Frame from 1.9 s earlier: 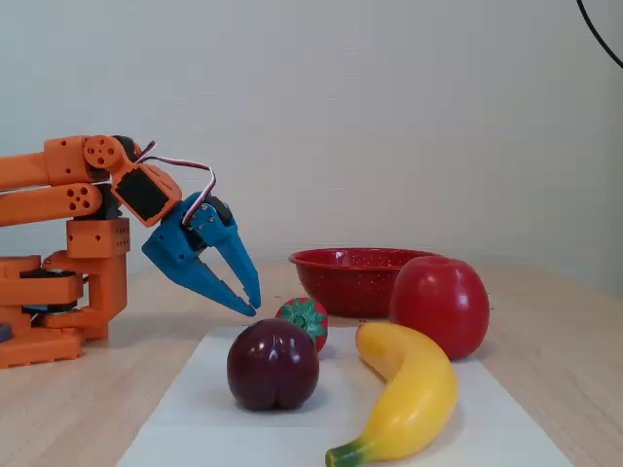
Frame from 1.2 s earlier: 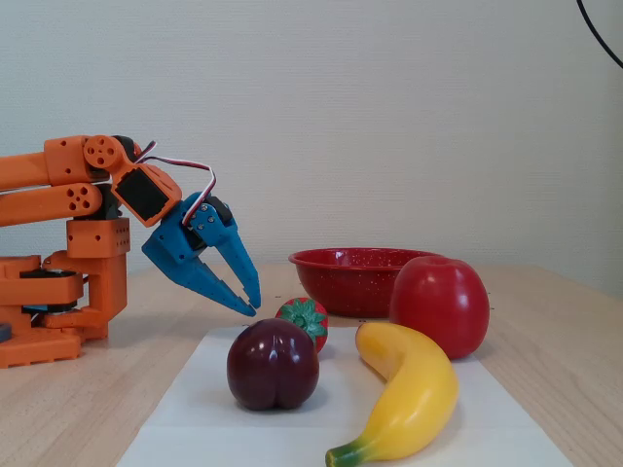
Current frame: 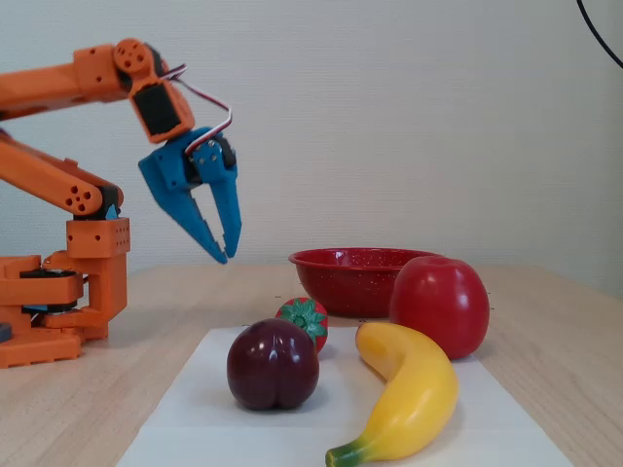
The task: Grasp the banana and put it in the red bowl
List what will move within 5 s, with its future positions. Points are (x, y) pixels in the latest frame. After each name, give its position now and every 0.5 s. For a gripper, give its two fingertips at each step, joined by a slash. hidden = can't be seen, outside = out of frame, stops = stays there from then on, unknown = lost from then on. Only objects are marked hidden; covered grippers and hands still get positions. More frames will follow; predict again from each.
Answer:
yellow banana: (411, 389) (411, 389) (411, 389) (411, 389) (411, 389) (411, 389) (411, 389) (393, 390) (366, 391) (359, 349) (348, 269)
blue two-finger gripper: (224, 263)/(231, 257) (241, 240)/(250, 235) (282, 225)/(293, 221) (303, 273)/(373, 249) (324, 322)/(454, 278) (342, 364)/(515, 308) (347, 379)/(502, 345) (350, 388)/(466, 378) (349, 387)/(422, 393) (349, 345)/(424, 351) (345, 266)/(417, 267)

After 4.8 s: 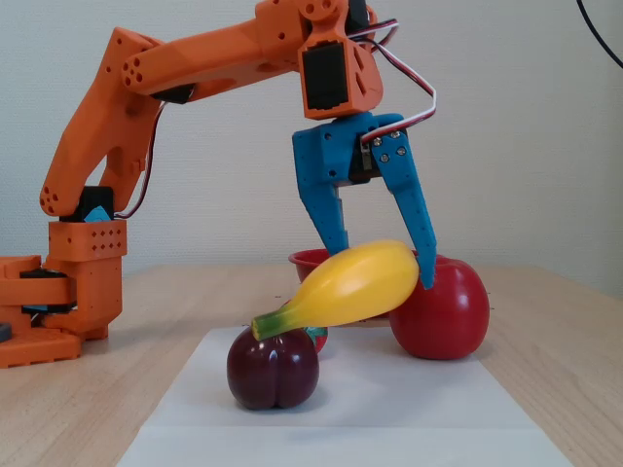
yellow banana: (352, 287) (341, 241) (329, 195) (325, 164) (347, 200) (351, 237) (367, 255) (360, 254) stops
blue two-finger gripper: (350, 281)/(428, 288) (336, 242)/(401, 237) (321, 203)/(374, 185) (316, 179)/(356, 151) (340, 216)/(372, 186) (338, 250)/(371, 222) (337, 254)/(374, 227) (332, 221)/(353, 214) (304, 175)/(318, 167) (270, 139)/(277, 131) (264, 179)/(270, 171)

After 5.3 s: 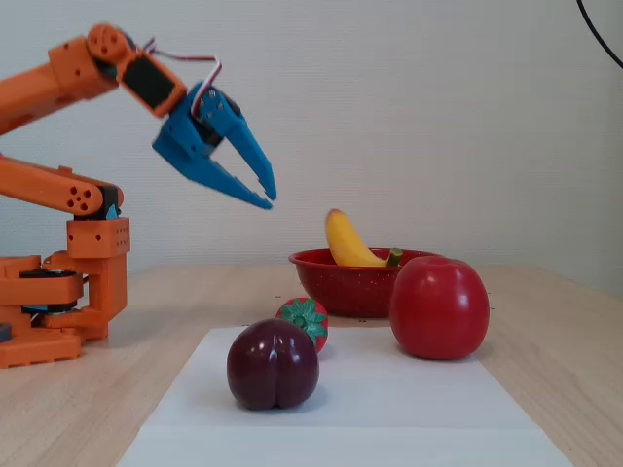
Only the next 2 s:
blue two-finger gripper: (270, 208)/(274, 199) (309, 254)/(310, 244) (264, 305)/(269, 297) (258, 309)/(263, 302) (253, 314)/(258, 307)

